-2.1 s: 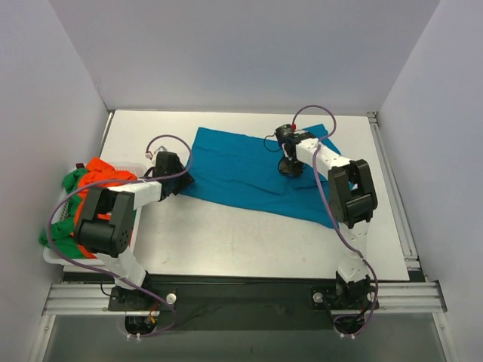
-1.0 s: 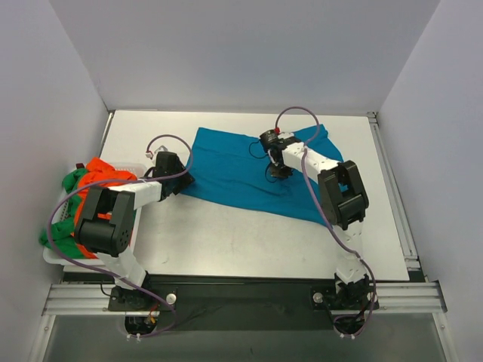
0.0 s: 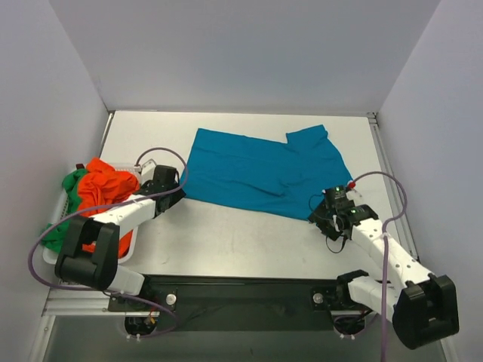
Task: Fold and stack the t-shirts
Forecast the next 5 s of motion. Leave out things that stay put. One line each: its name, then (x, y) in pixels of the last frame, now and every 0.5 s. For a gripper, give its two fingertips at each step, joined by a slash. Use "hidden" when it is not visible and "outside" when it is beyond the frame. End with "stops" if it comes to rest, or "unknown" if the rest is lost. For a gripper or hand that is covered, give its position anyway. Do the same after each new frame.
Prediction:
teal t-shirt: (270, 174) (270, 174) (270, 174) (266, 185) (261, 196) (258, 203) stops
robot's left gripper: (168, 202)/(180, 193) (176, 194)/(182, 189) (181, 191)/(181, 191) (169, 213)/(169, 213) (158, 232)/(164, 226) (161, 197)/(172, 188) (175, 158)/(181, 155) (176, 161)/(182, 158) (178, 160)/(179, 159) stops
robot's right gripper: (310, 221)/(320, 229) (328, 228)/(337, 240) (339, 224)/(340, 225) (348, 217)/(349, 218) (345, 233)/(350, 241) (336, 190)/(351, 205) (315, 151)/(330, 160) (307, 141)/(322, 147) (306, 141)/(320, 147) (306, 143)/(317, 148) (309, 143)/(313, 145)

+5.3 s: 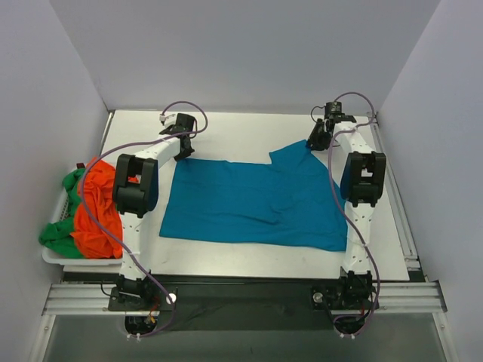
robot's left gripper: (181, 157)/(181, 157) (181, 157)/(181, 157) (180, 153)/(180, 153) (177, 157)/(177, 157) (173, 168)/(173, 168) (171, 178)/(171, 178) (172, 185)/(172, 185) (174, 194)/(174, 194) (165, 195)/(178, 188) (176, 189)/(179, 187) (178, 187)/(180, 185)
robot's right gripper: (307, 146)/(309, 147) (308, 145)/(308, 145) (320, 129)/(320, 129) (324, 147)/(324, 147) (329, 165)/(329, 165) (333, 179)/(333, 179) (334, 188)/(334, 188) (334, 197)/(334, 197) (330, 194)/(337, 200) (306, 176)/(313, 179) (283, 183)/(291, 184)

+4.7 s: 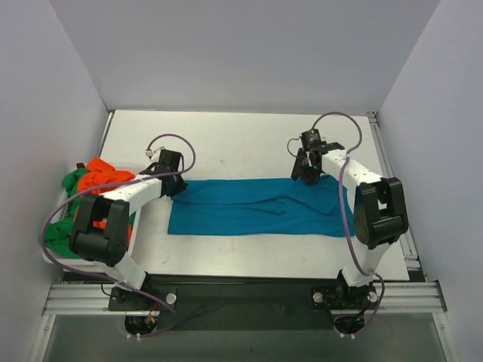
robot's left gripper: (179, 190)/(181, 189) (179, 182)/(182, 180) (177, 178)/(185, 173) (176, 166)/(184, 161) (176, 175)/(184, 170) (183, 185)/(191, 180) (193, 187)/(202, 183) (232, 196)/(241, 196) (256, 203)/(265, 204) (263, 209)/(272, 211) (266, 211)/(276, 214)
robot's right gripper: (296, 179)/(303, 181) (274, 186)/(281, 187) (292, 175)/(300, 177) (295, 182)/(296, 182) (292, 190)/(292, 190) (286, 209)/(286, 209) (285, 202)/(292, 205) (322, 194)/(329, 198) (318, 195)/(324, 198) stops

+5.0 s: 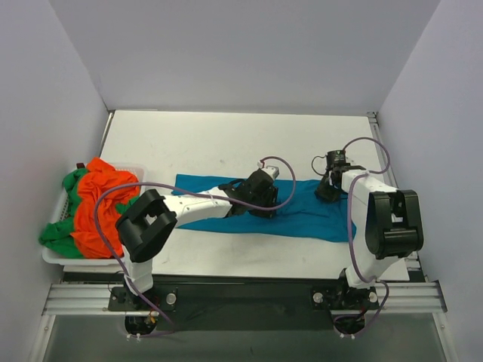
robot's left gripper: (267, 211)/(276, 214) (267, 212)/(277, 214) (267, 212)/(277, 214) (267, 213)/(276, 215) (276, 206)/(287, 209) (277, 213)/(287, 215) stops
robot's right gripper: (318, 197)/(321, 199) (321, 196)/(322, 196) (317, 210)/(317, 210) (317, 228)/(319, 230) (324, 221)/(331, 227) (328, 218)/(334, 223) (327, 214)/(331, 218) (327, 214)/(332, 218) (327, 215)/(330, 217) (328, 215)/(328, 215) (332, 218)/(332, 218)

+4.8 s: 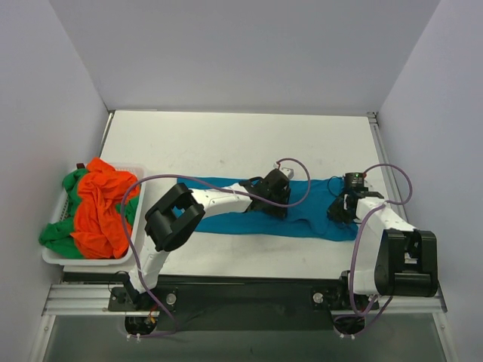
teal t-shirt: (263, 207) (263, 207) (264, 207) (264, 207) (264, 207) (261, 214) (261, 224) (261, 222) (265, 212) (269, 194) (270, 188)
robot's left gripper: (280, 212)/(287, 214) (280, 212)/(287, 214) (277, 211)/(286, 214) (244, 207)/(253, 209) (225, 215)/(233, 216) (262, 247)/(270, 250) (265, 219)/(276, 221) (240, 192)/(249, 192) (247, 183)/(256, 182) (248, 159)/(262, 157) (226, 187)/(237, 184)
robot's right gripper: (329, 216)/(329, 216) (334, 212)/(334, 212) (332, 211)/(339, 217) (311, 212)/(320, 216) (307, 213)/(316, 218) (287, 170)/(297, 172) (274, 156)/(290, 156) (281, 200)/(292, 203) (281, 183)/(289, 186) (281, 160)/(295, 164) (294, 194)/(304, 198)

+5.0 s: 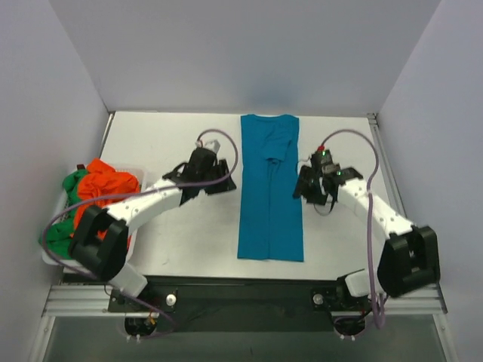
teal t-shirt: (270, 188) (270, 188) (270, 188) (270, 194) (270, 197) (269, 187) (269, 178) (269, 171) (270, 169) stops
robot's left gripper: (226, 187)/(237, 185) (221, 246)/(232, 245) (233, 250)/(244, 249) (247, 257)/(247, 257) (240, 268)/(240, 268) (256, 235)/(256, 235) (256, 194)/(256, 194) (250, 176)/(250, 176) (249, 175)/(249, 175) (243, 172)/(246, 171) (236, 164)/(241, 162)
robot's right gripper: (294, 195)/(304, 198) (298, 248)/(305, 251) (297, 250)/(303, 253) (298, 254)/(298, 254) (303, 262)/(303, 262) (295, 234)/(295, 234) (292, 191)/(293, 191) (288, 175)/(288, 175) (296, 173)/(296, 173) (296, 166)/(298, 168) (293, 162)/(302, 168)

